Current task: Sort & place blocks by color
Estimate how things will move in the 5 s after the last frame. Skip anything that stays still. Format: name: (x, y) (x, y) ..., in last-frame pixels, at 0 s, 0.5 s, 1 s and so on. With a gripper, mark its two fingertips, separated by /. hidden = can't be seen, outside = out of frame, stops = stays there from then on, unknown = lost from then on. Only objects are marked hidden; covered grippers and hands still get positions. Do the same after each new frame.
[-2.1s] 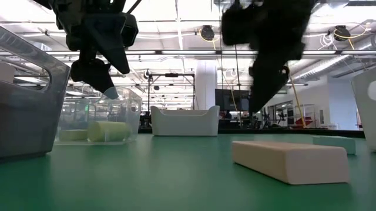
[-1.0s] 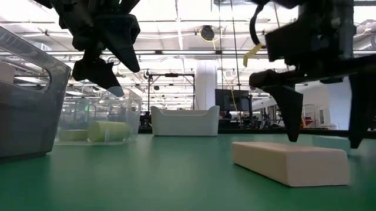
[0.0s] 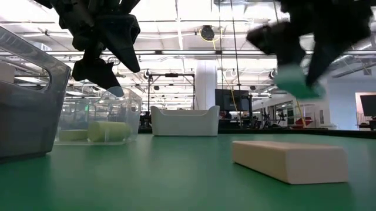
teal block: (298, 83) (201, 28) (196, 44) (201, 55) (192, 50) (185, 37) (181, 33) (178, 36) (179, 56) (180, 76) (180, 95)
robot's left gripper: (123, 95)/(137, 72) (126, 94)/(137, 72) (158, 81)/(169, 61) (187, 50)/(197, 31) (175, 51)/(188, 46) (174, 43)/(187, 33) (174, 40)/(186, 32) (180, 37)/(182, 35) (174, 59)/(176, 58) (177, 84)/(180, 82) (180, 98)/(184, 96)
robot's right gripper: (299, 84)/(283, 86) (192, 28)/(197, 33) (192, 39)/(197, 44) (201, 55)/(206, 59) (190, 47)/(194, 52) (184, 31)/(188, 36) (180, 24)/(183, 29) (178, 28)/(181, 34) (205, 39)/(211, 48) (226, 67)/(231, 73) (228, 79)/(231, 89)

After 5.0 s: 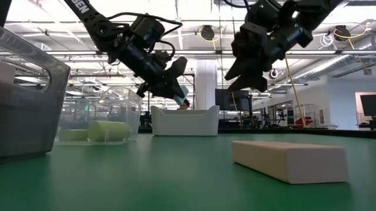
beige rectangular block: (289, 161) (289, 161) (289, 161) (289, 161) (289, 161) (289, 161) (289, 162) (287, 164) (284, 161) (252, 157) (199, 153)
robot's left gripper: (180, 98)/(183, 96) (182, 90)/(189, 83) (200, 30)/(204, 13) outside outside outside outside outside stops
robot's right gripper: (227, 78)/(230, 88) (216, 51)/(218, 63) (230, 15)/(229, 37) (223, 44)/(209, 50) (226, 112)/(241, 119) (242, 102)/(268, 119) (222, 82)/(249, 105) (211, 104)/(241, 123) (237, 101)/(261, 114) (238, 116)/(263, 130) (189, 158)/(214, 169)

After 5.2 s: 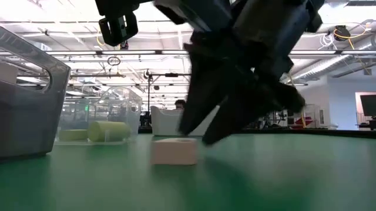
beige rectangular block: (175, 151) (187, 149) (187, 149) (187, 149) (187, 149) (183, 150) (182, 149) (190, 127) (204, 60) (196, 22) (184, 16)
robot's left gripper: outside outside outside outside outside outside outside outside (161, 6)/outside (180, 40)/(189, 18) (186, 25)/(189, 17)
robot's right gripper: (188, 129)/(208, 137) (182, 52)/(196, 64) (203, 56)/(204, 71) (229, 86)/(181, 79) (203, 103)/(168, 99) (206, 131)/(172, 123) (213, 189)/(184, 179) (217, 161)/(210, 160) (205, 56)/(205, 62) (187, 23)/(189, 30) (180, 13)/(183, 24)

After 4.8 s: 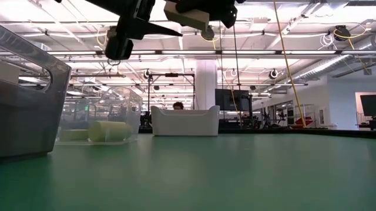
robot's left gripper: (182, 37)/(191, 16) (185, 24)/(188, 16) outside outside outside outside outside outside outside outside outside
robot's right gripper: (180, 14)/(182, 23) outside/(205, 25) outside/(369, 3) outside outside outside outside outside outside outside outside

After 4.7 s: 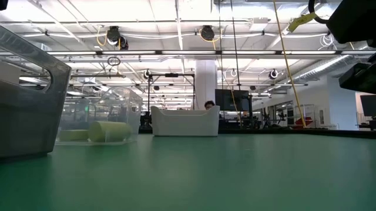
robot's left gripper: outside outside outside outside outside (77, 23)/(69, 4) (90, 56)/(86, 40) (96, 76)/(93, 62) stops
robot's right gripper: outside outside outside/(293, 13) (272, 13)/(270, 25) (253, 32)/(254, 42) (259, 40)/(260, 52) (266, 62)/(267, 74) (269, 68)/(270, 80) stops

